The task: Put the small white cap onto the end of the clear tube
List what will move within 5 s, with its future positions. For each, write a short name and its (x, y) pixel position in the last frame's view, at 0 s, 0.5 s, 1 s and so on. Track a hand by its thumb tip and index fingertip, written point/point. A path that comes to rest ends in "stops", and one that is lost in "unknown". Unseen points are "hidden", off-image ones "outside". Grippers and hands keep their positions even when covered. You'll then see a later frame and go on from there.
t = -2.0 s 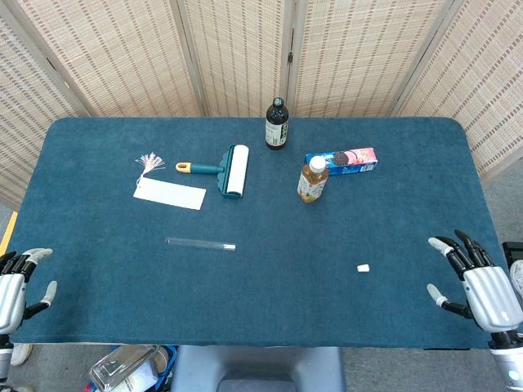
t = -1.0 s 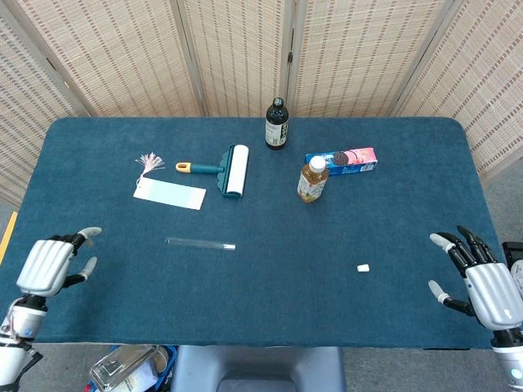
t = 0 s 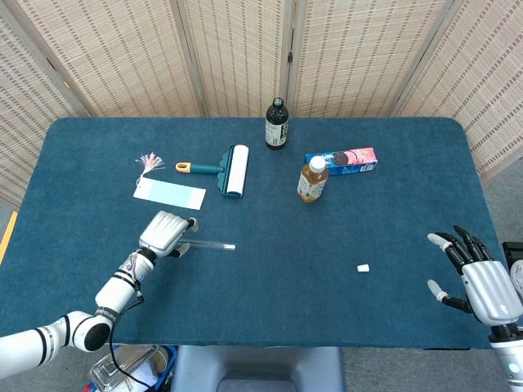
clear tube: (201, 244) (201, 244) (201, 244) (201, 244) (200, 245) (192, 237) (169, 235) (167, 242) (167, 248) stops
left robot hand: (189, 244)/(195, 229) (198, 250)/(202, 238) (203, 249)/(207, 238) (204, 249)/(207, 240) (204, 248)/(206, 241) (199, 241)/(199, 233) (177, 239)/(177, 231) (175, 246)/(175, 238) (175, 252)/(176, 244) stops
right robot hand: (429, 281)/(429, 236) (431, 281)/(431, 236) (432, 282)/(432, 236) (433, 280)/(433, 235) (433, 280)/(434, 234) (436, 279)/(436, 234) (431, 283)/(426, 239) (410, 288)/(398, 252) (392, 293)/(378, 263) (388, 292)/(374, 266) (380, 292)/(367, 266)

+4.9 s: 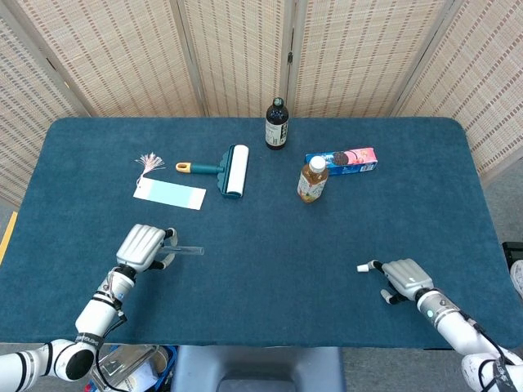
small white cap: (363, 268) (354, 269) stops
right robot hand: (382, 292)/(369, 266) (373, 292)/(359, 265) (375, 292)/(359, 265) (378, 272)/(363, 236) (364, 267)/(352, 236) (360, 274)/(352, 254) (360, 278)/(353, 263) (358, 277)/(352, 262) stops

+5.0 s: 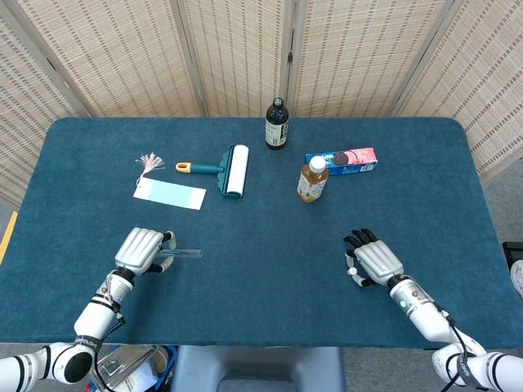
clear tube: (165, 252) (170, 244) (191, 237) (210, 234) (222, 237) (226, 239) (226, 239) (227, 241) stops
small white cap: (352, 271) (349, 256) (322, 244) (298, 235) (284, 234) (277, 234) (270, 236) (269, 235) (267, 237) stops
left robot hand: (172, 257)/(172, 248) (178, 247)/(178, 239) (201, 240)/(201, 231) (221, 237)/(221, 228) (233, 241)/(233, 231) (237, 243)/(237, 234) (237, 243)/(237, 234) (238, 245)/(238, 235) stops
right robot hand: (354, 276)/(351, 266) (351, 261)/(348, 252) (325, 250)/(322, 239) (303, 241)/(299, 229) (287, 239)/(284, 228) (281, 240)/(277, 228) (275, 242)/(271, 230) (272, 242)/(269, 229) (270, 243)/(267, 231) stops

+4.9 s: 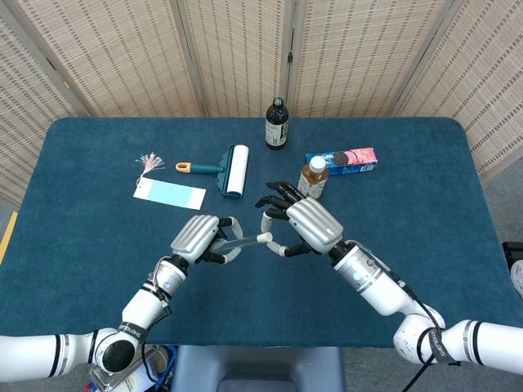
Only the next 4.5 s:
clear tube: (229, 244) (228, 244) (228, 243) (208, 237) (198, 242) (196, 245) stops
small white cap: (265, 238) (263, 238) (264, 239) (243, 238) (231, 246) (229, 250) stops
left robot hand: (240, 247)/(240, 238) (239, 247)/(239, 238) (237, 247)/(237, 237) (212, 241)/(212, 232) (201, 245)/(201, 237) (199, 248)/(200, 240) (197, 251)/(201, 235) (154, 256)/(157, 235) (102, 263)/(102, 237) (71, 266)/(69, 238)
right robot hand: (268, 243)/(265, 232) (266, 244)/(262, 233) (268, 254)/(253, 222) (289, 249)/(271, 202) (320, 245)/(302, 194) (334, 243)/(322, 192) (337, 241)/(327, 189) (370, 254)/(363, 207) (411, 270)/(407, 230) (436, 279)/(434, 243)

